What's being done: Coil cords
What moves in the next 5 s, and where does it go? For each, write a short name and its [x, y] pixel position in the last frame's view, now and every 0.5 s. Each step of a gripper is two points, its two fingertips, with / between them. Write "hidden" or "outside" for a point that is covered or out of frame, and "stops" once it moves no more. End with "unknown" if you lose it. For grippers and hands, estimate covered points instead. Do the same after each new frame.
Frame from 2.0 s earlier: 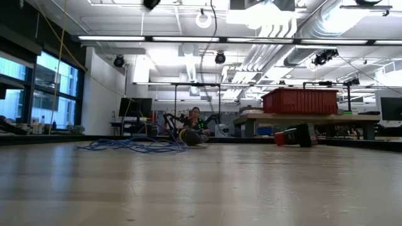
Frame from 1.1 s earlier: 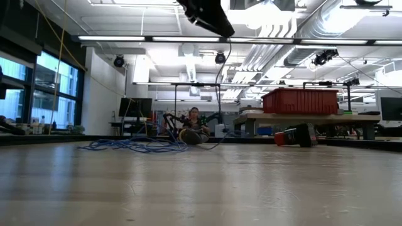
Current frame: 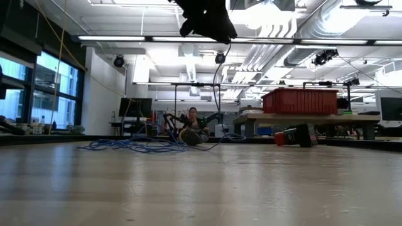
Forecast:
blue cord: [170, 133] [163, 132] [157, 133] [146, 131] [155, 130] [150, 128] [146, 126] [145, 126] [148, 126] [142, 126] [141, 125]
black spool: hidden hidden hidden hidden hidden hidden hidden [98, 46] [154, 47] [161, 43] [128, 39]
robot's left gripper: [229, 41]/[234, 36] [237, 4]/[237, 4] outside outside outside outside outside outside outside outside outside
robot's right gripper: outside outside outside outside outside outside outside outside outside/[194, 4] outside outside

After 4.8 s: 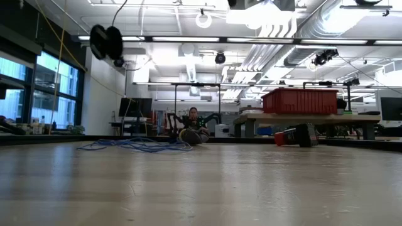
black spool: [106, 43] [160, 32] [154, 38] [146, 36] [148, 37] [145, 36] [142, 35] [136, 50] [127, 73] [119, 96] [148, 130]
robot's right gripper: outside outside outside outside outside outside outside outside outside outside [259, 9]/[263, 15]

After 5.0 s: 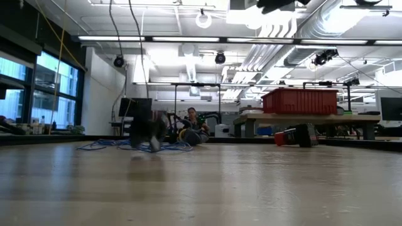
blue cord: [136, 126] [153, 131] [171, 133] [177, 136] [182, 143] [191, 147] [195, 148] stops
black spool: [148, 130] [202, 133] [262, 134] [275, 134] [269, 134] stops
robot's left gripper: outside outside outside outside [284, 2]/[290, 5] [243, 39]/[245, 37] [201, 89]/[204, 85] [125, 115]/[116, 117] [116, 126]/[103, 131] [120, 134]/[110, 137] [102, 139]/[101, 139]
robot's right gripper: [259, 9]/[263, 15] [301, 6]/[305, 13] outside/[324, 6] [321, 0]/[325, 8] [321, 2]/[325, 8] [330, 5]/[333, 11] [334, 5]/[336, 12] outside [283, 11]/[286, 19] [272, 12]/[276, 21] [269, 15]/[274, 23]

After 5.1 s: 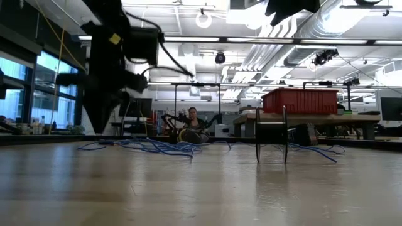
blue cord: [195, 147] [182, 133] [179, 124] [179, 123] [179, 122] [185, 121] [190, 121] [192, 123] [194, 125] [196, 126] [198, 126]
robot's left gripper: [101, 132]/[100, 132] [112, 41]/[112, 41] outside outside outside [121, 13]/[121, 13] [118, 77]/[118, 77] [117, 68]/[114, 57] [191, 28]/[188, 18] [209, 4]/outside outside
robot's right gripper: [267, 18]/[272, 26] [247, 38]/[250, 45] [214, 63]/[216, 68] [177, 125]/[182, 126] [148, 135]/[152, 134] [177, 97]/[177, 97] [221, 39]/[221, 39] [232, 33]/[232, 33] outside outside outside

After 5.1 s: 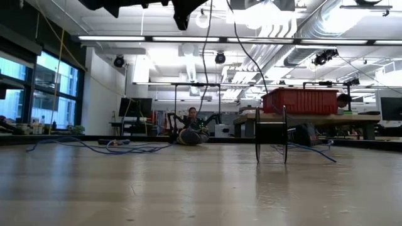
blue cord: [198, 126] [198, 126] [198, 126] [198, 126] [196, 124] [200, 122] [204, 120] [204, 124] [205, 131] [206, 129] [207, 129]
robot's left gripper: outside outside outside outside [171, 35]/[171, 35] [129, 26]/[129, 26] [119, 24]/[119, 22] [125, 42]/[125, 29] [201, 19]/outside [228, 12]/outside [229, 16]/[229, 1]
robot's right gripper: outside outside outside outside outside [303, 15]/[303, 15] [312, 29]/[312, 29] [309, 27]/[309, 27] outside [248, 7]/[248, 7] outside

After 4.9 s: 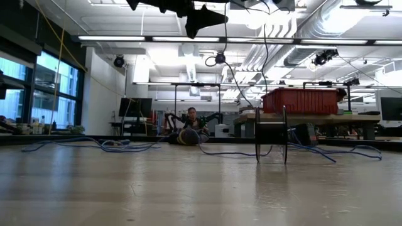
blue cord: [207, 129] [206, 129] [198, 124] [198, 121] [200, 121] [201, 122] [207, 131] [205, 134] [203, 135] [202, 134] [201, 131]
robot's left gripper: [229, 18]/outside [222, 17]/[222, 16] [169, 37]/[169, 37] [146, 30]/[146, 30] [148, 30]/[148, 30] [142, 43]/[143, 38] [179, 33]/[182, 18] [245, 6]/outside [254, 6]/outside [248, 18]/[248, 18] [240, 41]/[240, 41]
robot's right gripper: outside outside outside [299, 0]/[299, 0] [309, 4]/[309, 4] [307, 2]/[307, 2] outside outside outside outside outside

